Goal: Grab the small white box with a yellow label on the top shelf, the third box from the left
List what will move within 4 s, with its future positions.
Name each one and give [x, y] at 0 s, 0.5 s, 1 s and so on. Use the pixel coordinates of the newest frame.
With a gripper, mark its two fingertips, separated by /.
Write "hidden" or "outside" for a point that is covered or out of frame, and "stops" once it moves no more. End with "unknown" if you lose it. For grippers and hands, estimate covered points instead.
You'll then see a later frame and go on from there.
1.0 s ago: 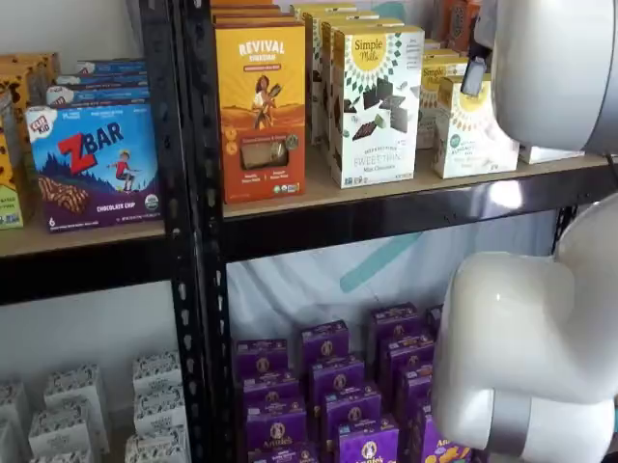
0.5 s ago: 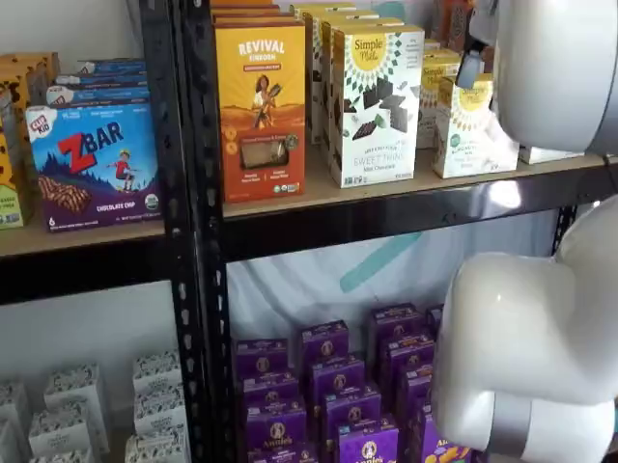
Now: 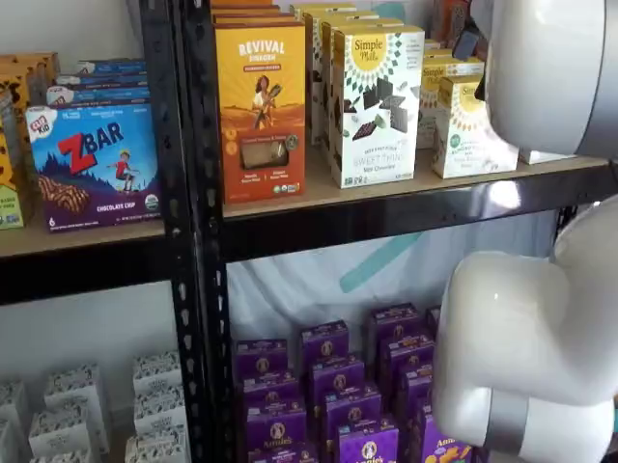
small white box with yellow label: [476, 125] [476, 125] [476, 125] [476, 125] [476, 125] [478, 126] [480, 126] [487, 126] [491, 125]
robot gripper: [461, 59]/[480, 98] [459, 69]/[481, 108] [458, 79]/[482, 117] [462, 88]/[488, 121] [464, 95]/[485, 126] [467, 105]/[480, 126] [468, 108]/[478, 124] [473, 107]/[483, 122] [477, 106]/[487, 122]

